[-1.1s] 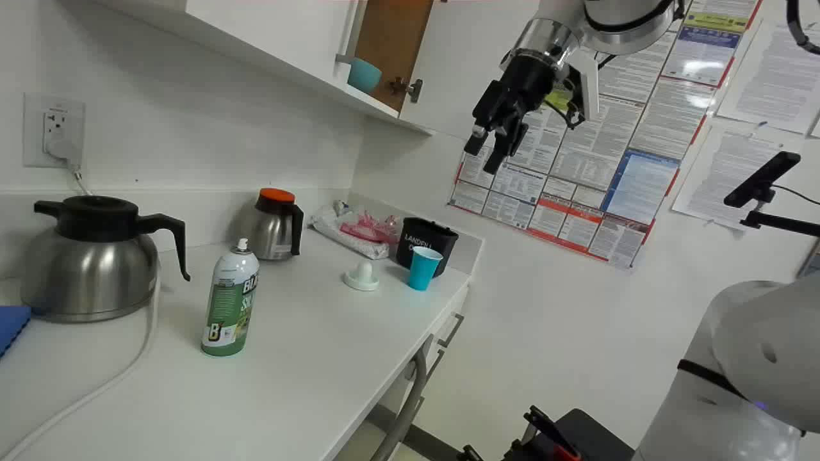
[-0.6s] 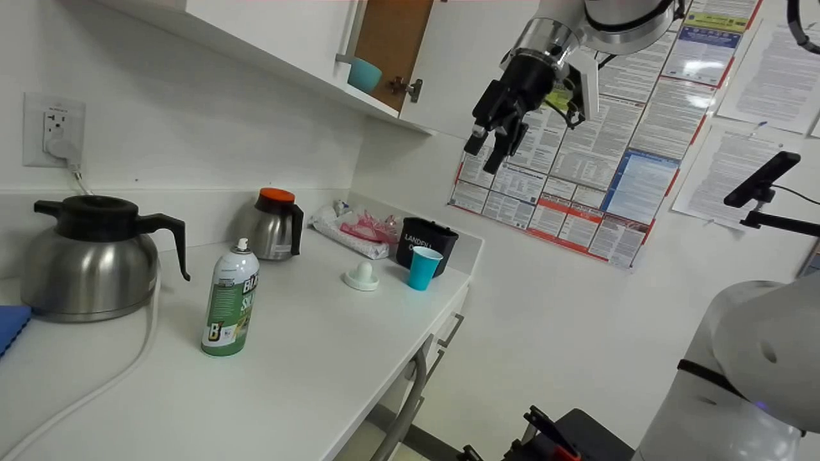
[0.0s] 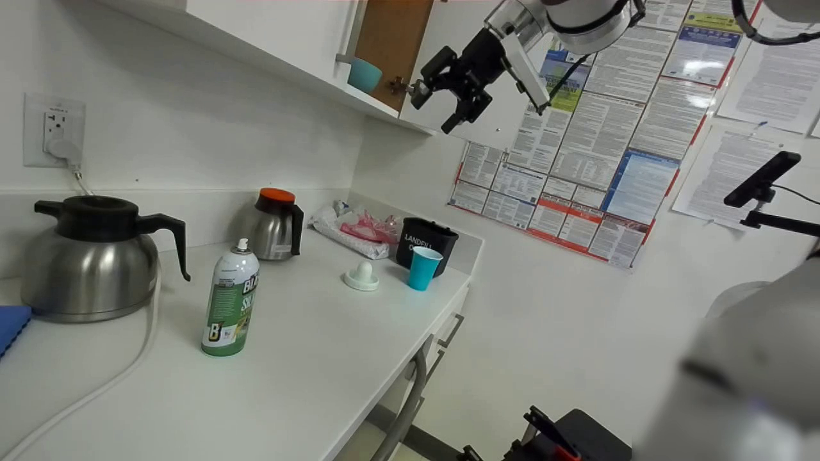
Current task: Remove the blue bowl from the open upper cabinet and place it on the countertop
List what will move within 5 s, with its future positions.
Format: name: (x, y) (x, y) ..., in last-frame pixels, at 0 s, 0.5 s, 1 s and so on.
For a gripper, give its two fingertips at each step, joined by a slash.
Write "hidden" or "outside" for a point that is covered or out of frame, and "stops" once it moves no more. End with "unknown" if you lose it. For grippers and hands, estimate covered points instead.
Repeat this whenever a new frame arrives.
gripper: (443, 131)/(416, 109) (430, 78)/(403, 44) (427, 76)/(400, 42) (418, 78)/(393, 45) (411, 77)/(389, 45) (411, 63)/(387, 33) (396, 75)/(374, 47) (388, 85)/(366, 58) (385, 87)/(364, 60) (378, 85)/(365, 68) (371, 79)/(370, 78)

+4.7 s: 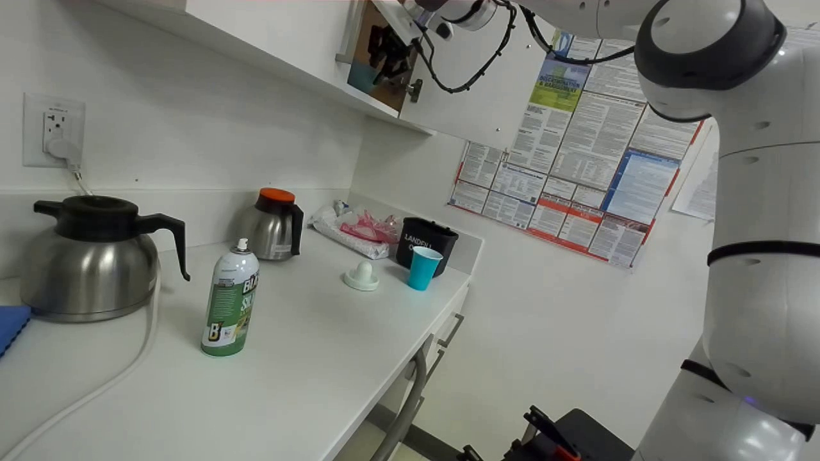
blue bowl: (351, 69) (357, 60) (363, 51) (374, 75) (387, 103) (399, 131) (398, 166) (393, 198) (379, 232) (354, 266) (334, 280)
gripper: (375, 83)/(368, 73) (371, 79)/(370, 78) (386, 65)/(385, 64) (430, 60)/(429, 59) (441, 91)/(440, 90) (432, 143)/(431, 142) (432, 198)/(430, 197) (430, 199)/(429, 198) (415, 242)/(414, 241) (390, 277)/(388, 277) (372, 288)/(370, 288)

